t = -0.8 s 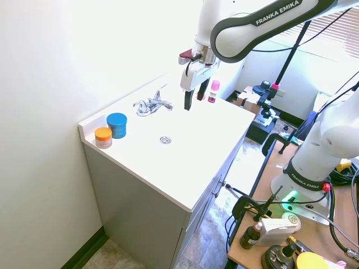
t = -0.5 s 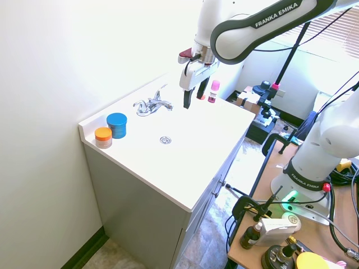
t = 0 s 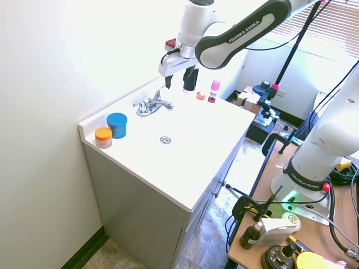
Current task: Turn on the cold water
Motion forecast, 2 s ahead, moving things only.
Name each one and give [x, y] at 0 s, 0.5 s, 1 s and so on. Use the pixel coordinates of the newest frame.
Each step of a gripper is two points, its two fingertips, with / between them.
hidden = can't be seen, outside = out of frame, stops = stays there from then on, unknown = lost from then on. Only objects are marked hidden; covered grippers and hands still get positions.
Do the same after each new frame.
white robot gripper with black fingers: [168, 89]/[184, 81] [159, 84]/[175, 78] [162, 88]/[178, 82] [166, 91]/[182, 84] [170, 92]/[186, 85]

